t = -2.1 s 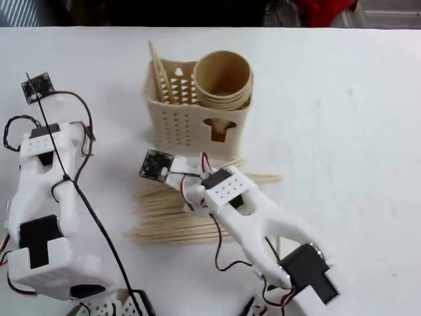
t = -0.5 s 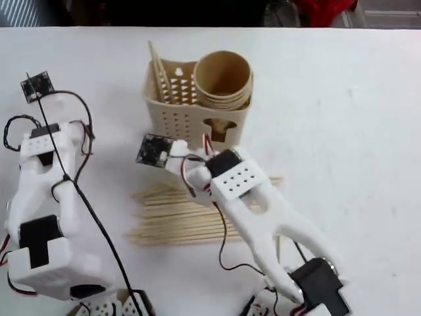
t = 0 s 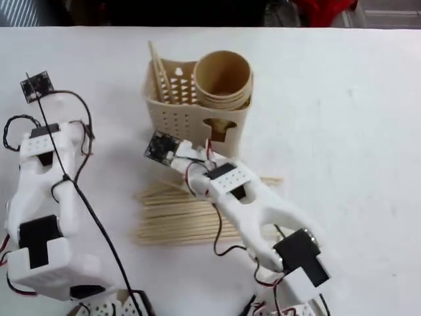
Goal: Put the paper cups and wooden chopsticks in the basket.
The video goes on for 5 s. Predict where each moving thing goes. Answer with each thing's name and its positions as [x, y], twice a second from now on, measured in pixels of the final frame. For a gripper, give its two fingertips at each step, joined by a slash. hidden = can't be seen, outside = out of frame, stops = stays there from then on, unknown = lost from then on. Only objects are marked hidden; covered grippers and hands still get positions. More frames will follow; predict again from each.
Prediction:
wooden chopstick: [191, 178] [191, 178] [194, 178] [198, 173] [202, 164] [164, 121] [153, 65] [157, 66] [160, 67] hidden [184, 89]
wooden chopstick: [209, 186] [209, 186] [210, 185] [212, 181] [216, 172] stops
wooden chopstick: [209, 189] [209, 189] [209, 189] [208, 185] [204, 177] stops
right gripper: [194, 187]/[201, 171] [189, 196]/[194, 176] [196, 187]/[199, 175] [200, 177]/[201, 171] [199, 167]/[201, 161] [169, 127]/[172, 122] [130, 54]/[137, 48] [146, 61]/[152, 57] [164, 74]/[176, 68] [183, 120]/[197, 105] [191, 180]/[198, 162]

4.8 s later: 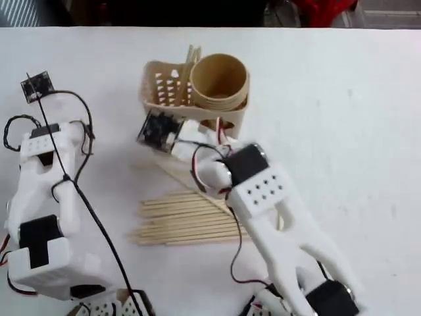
wooden chopstick: [217, 170] [217, 171] [214, 169] [200, 142] [172, 84] [156, 54] [160, 73] [162, 91] stops
wooden chopstick: [203, 175] [203, 176] [202, 178] [201, 179] [201, 179] [201, 179] [201, 179] [201, 179] [201, 179] [201, 180] [201, 146]
wooden chopstick: [207, 193] [207, 193] [207, 193] [207, 193] [207, 193] [207, 193] [207, 193] [207, 193] [206, 192] [204, 189] [198, 188]
right gripper: [191, 166]/[199, 147] [191, 184]/[196, 169] [190, 174]/[193, 166] [179, 140]/[183, 135] [156, 73]/[163, 69] [146, 43]/[155, 39] [161, 67]/[174, 60] [178, 124]/[193, 110] [187, 187]/[193, 171] [190, 184]/[192, 176] [188, 143]/[192, 137]

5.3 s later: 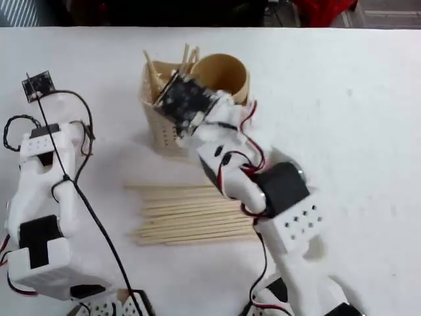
wooden chopstick: [201, 125] [183, 86] [164, 46] hidden hidden hidden [160, 90] stops
right gripper: [187, 118]/[191, 113] [162, 59]/[169, 57] [137, 0]/[147, 0] [139, 31]/[160, 23] [163, 72]/[184, 59] [203, 119]/[216, 105] [242, 166]/[247, 150] [256, 186]/[257, 169] [254, 188]/[255, 171] [234, 197]/[234, 179] [212, 203]/[212, 185]

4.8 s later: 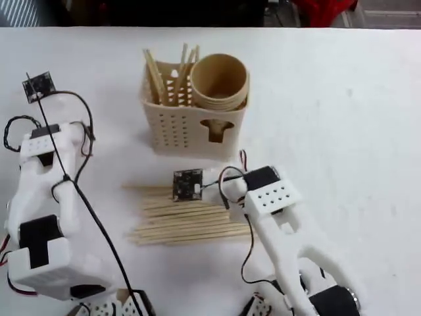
wooden chopstick: [208, 199] [207, 199] [207, 199] [201, 182] [195, 157] [171, 93] [151, 42] [156, 54] [159, 89] stops
right gripper: [222, 203]/[222, 184] [197, 204]/[197, 186] [172, 205]/[172, 188] [175, 183]/[176, 176] [181, 156]/[183, 150] [148, 76]/[154, 70] [123, 11]/[132, 6] [146, 40]/[158, 35] [162, 100]/[182, 85] [171, 140]/[182, 129] [179, 181]/[182, 173]

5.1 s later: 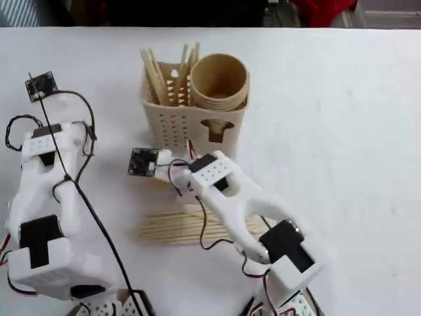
wooden chopstick: [203, 188] [198, 168] [181, 128] [168, 95] [156, 67] [149, 63] [153, 103] [153, 103] [154, 101] stops
wooden chopstick: [196, 186] [194, 167] [179, 127] [172, 133] [169, 153] [166, 169] [166, 169] [166, 169] [167, 169] [177, 171] [186, 173]
left gripper: [70, 143]/[78, 142] [70, 143]/[78, 142] [70, 143]/[78, 142] [70, 143]/[78, 142] [70, 143]/[78, 142] [70, 143]/[78, 142] [70, 143]/[78, 142] [64, 144]/[72, 143] [60, 145]/[68, 144] stops
right gripper: [181, 189]/[182, 182] [183, 168]/[185, 162] [173, 128]/[176, 122] [160, 93]/[165, 88] [146, 60]/[153, 55] [138, 36]/[151, 30] [156, 115]/[166, 98] [169, 177]/[170, 157] [168, 179]/[169, 165] [177, 176]/[179, 166] [189, 179]/[194, 169]

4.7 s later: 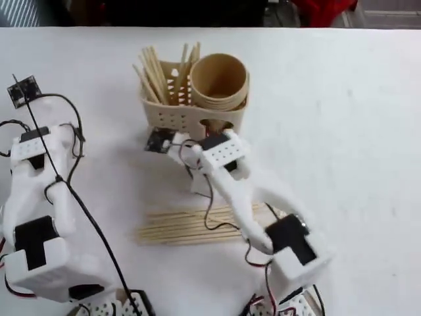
wooden chopstick: [183, 172] [188, 174] [188, 175] [180, 152] [169, 123] [152, 60] [143, 57] hidden [157, 92] stops
right gripper: [184, 176]/[187, 169] [193, 181]/[198, 169] [181, 179]/[184, 172] [167, 152]/[171, 146] [153, 120]/[159, 114] [126, 30]/[134, 26] [120, 16]/[133, 10] [144, 63]/[159, 51] [172, 160]/[179, 145] [186, 232]/[184, 216] [189, 251]/[184, 234]

